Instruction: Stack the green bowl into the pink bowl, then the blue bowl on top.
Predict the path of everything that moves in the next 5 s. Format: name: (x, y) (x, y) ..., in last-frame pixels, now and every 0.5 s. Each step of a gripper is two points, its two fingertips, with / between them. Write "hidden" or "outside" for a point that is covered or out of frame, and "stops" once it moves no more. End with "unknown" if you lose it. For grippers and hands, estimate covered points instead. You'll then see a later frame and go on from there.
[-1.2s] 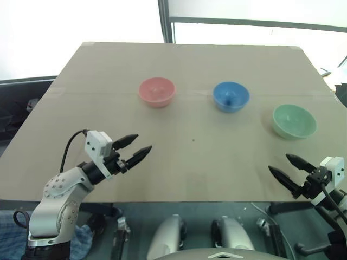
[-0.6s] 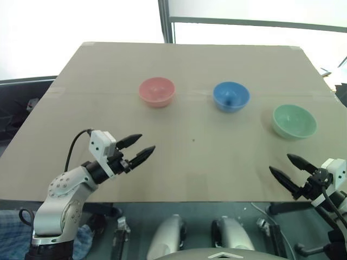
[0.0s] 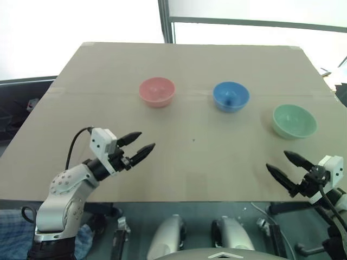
pink bowl: (157, 92) (157, 92) (157, 92) (157, 91) (154, 91) (167, 104) (184, 121) (184, 124) stops
left gripper: (142, 132)/(156, 144) (145, 113)/(159, 125) (149, 101)/(162, 112) (153, 98)/(164, 112) (157, 101)/(164, 110) (168, 115)/(172, 121) (180, 136)/(181, 142) (178, 122)/(181, 136) (177, 107)/(181, 131) (144, 105)/(151, 128) (134, 103)/(143, 128)
right gripper: (284, 151)/(266, 164) (274, 135)/(256, 151) (267, 122)/(247, 140) (263, 121)/(243, 140) (262, 126)/(243, 147) (263, 129)/(243, 151) (264, 131)/(245, 152) (274, 127)/(254, 146) (285, 122)/(264, 140) (286, 118)/(269, 134) (285, 129)/(274, 140)

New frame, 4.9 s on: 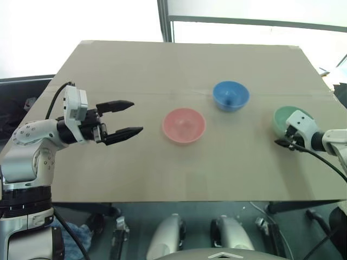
pink bowl: (184, 126) (184, 126) (180, 127) stops
green bowl: (294, 123) (292, 122) (229, 115) (189, 118) (180, 125) stops
blue bowl: (231, 97) (231, 97) (227, 96) (227, 95) (227, 95) (226, 95) (225, 95) (228, 95) (223, 92) (190, 93) (181, 117)
left gripper: (134, 103)/(143, 128) (131, 102)/(140, 127) (123, 108)/(133, 132) (109, 118)/(121, 140) (103, 122)/(115, 144) (113, 117)/(125, 139) (138, 108)/(149, 128) (142, 103)/(153, 124) (138, 105)/(149, 125) (124, 111)/(136, 132) (123, 113)/(135, 132)
right gripper: (286, 128)/(274, 141) (280, 133)/(275, 136) (228, 130)/(222, 138) (186, 128)/(184, 141) (183, 109)/(183, 133) (209, 82)/(203, 108) (221, 94)/(216, 111) (222, 104)/(218, 110) (215, 103)/(211, 109) (188, 103)/(184, 112) (190, 110)/(188, 123)

